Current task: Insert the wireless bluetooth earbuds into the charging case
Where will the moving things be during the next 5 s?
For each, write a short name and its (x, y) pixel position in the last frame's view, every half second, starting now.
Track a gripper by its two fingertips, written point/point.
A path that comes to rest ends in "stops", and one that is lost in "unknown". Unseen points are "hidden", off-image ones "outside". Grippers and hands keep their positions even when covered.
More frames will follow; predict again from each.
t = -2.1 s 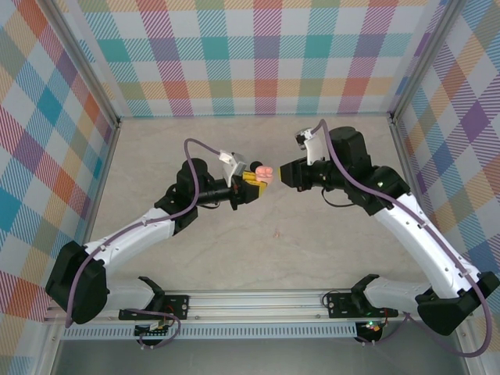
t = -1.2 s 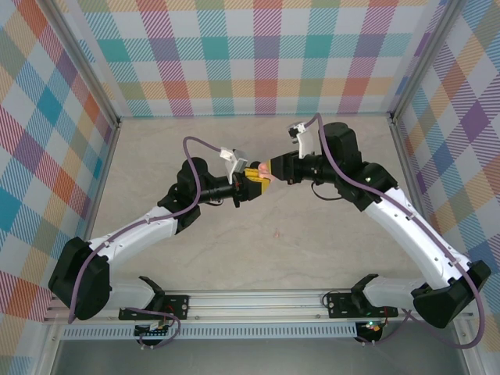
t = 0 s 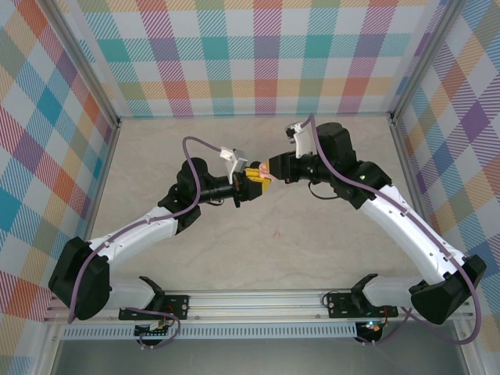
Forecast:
second pink earbud: (277, 234) (277, 234) (277, 234) (277, 234) (277, 234) (277, 234) (277, 234) (277, 234) hidden (285, 233) (294, 230)
robot's left gripper: (267, 177)/(270, 182) (267, 176)/(269, 180) (266, 176)/(269, 180) (267, 175)/(269, 179) (266, 175)/(269, 179) (262, 174)/(265, 178) (258, 174)/(261, 179) stops
robot's right gripper: (266, 164)/(271, 162) (266, 164)/(271, 162) (265, 166)/(272, 164) (263, 168)/(273, 165) (267, 170)/(280, 166) (297, 174)/(315, 173) (286, 209)/(300, 210) (277, 226)/(289, 227) (273, 237)/(284, 237) (279, 235)/(289, 234) (289, 228)/(298, 225)

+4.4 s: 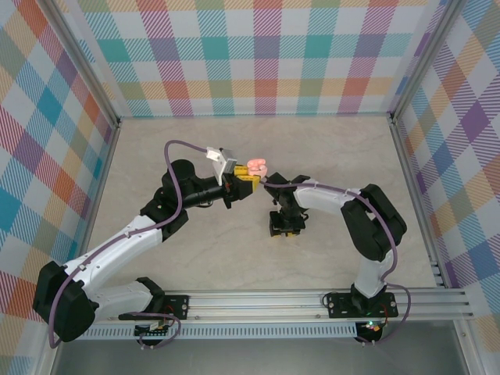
second pink earbud: (283, 234) (294, 230) (296, 231) (297, 233) (299, 234) (301, 232) (303, 229) (304, 229) (302, 226) hidden hidden
robot's right gripper: (276, 236)/(286, 235) (288, 229)/(298, 227) (280, 226)/(287, 225) (283, 235)/(288, 234) (296, 234)/(300, 233) (294, 218)/(299, 217) (299, 228)/(309, 226) (299, 230)/(307, 230) (300, 228)/(305, 226) (281, 218)/(290, 211) (281, 212)/(290, 209)

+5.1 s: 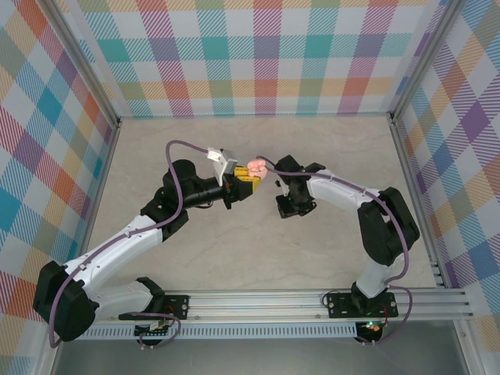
robot's right gripper: (284, 214)/(290, 213) (290, 221)/(292, 221) (291, 219)/(293, 218) (287, 210)/(289, 209) (285, 207)/(291, 205) (276, 207)/(286, 206) (278, 211)/(289, 209) (280, 210)/(288, 209) (280, 211)/(287, 209) (283, 209)/(288, 209) (290, 200)/(294, 201)

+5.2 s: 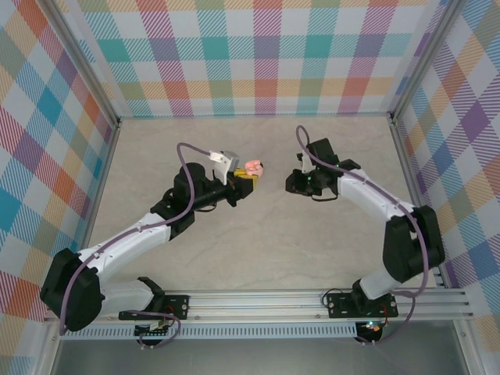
second pink earbud: hidden hidden hidden (262, 161) (262, 161) (260, 162) (260, 162) (258, 164) (257, 165) (263, 190) (284, 235)
robot's right gripper: (287, 188)/(291, 189) (282, 165)/(286, 166) (273, 152)/(275, 152) (262, 153)/(265, 152) (261, 154)/(264, 153) (260, 157)/(263, 156) (260, 158)/(263, 157) (259, 159)/(262, 158) (259, 160)/(262, 159) (258, 161)/(263, 159) (262, 159)/(268, 157)

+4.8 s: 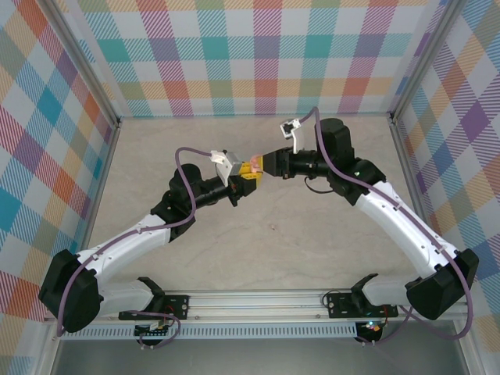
second pink earbud: (272, 227) (302, 248) (302, 248) hidden hidden hidden (298, 239) stops
robot's right gripper: (258, 160)/(263, 159) (285, 160)/(294, 160) (301, 221)/(312, 223) (303, 249)/(307, 250) (303, 253)/(304, 254) (302, 251)/(304, 252) (288, 228)/(294, 229) (289, 231)/(301, 232) (291, 233)/(302, 235) (292, 235)/(301, 237) (295, 235)/(301, 237)

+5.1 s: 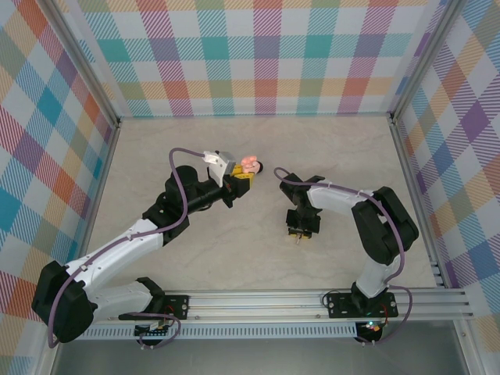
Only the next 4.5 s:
pink charging case: (250, 165) (249, 165) (251, 169) (254, 173) (258, 175) (262, 178) stops
second pink earbud: (298, 239) (295, 229) hidden hidden hidden (259, 179) (259, 179) (259, 180) (259, 180) hidden
robot's left gripper: (249, 171)/(253, 175) (248, 171)/(253, 175) (250, 174)/(255, 177) (253, 179)/(257, 183) (259, 184)/(263, 189) stops
robot's right gripper: (295, 235)/(301, 237) (290, 226)/(296, 226) (285, 199)/(291, 199) (274, 175)/(280, 174) (263, 170)/(269, 170) (260, 172)/(266, 170) stops

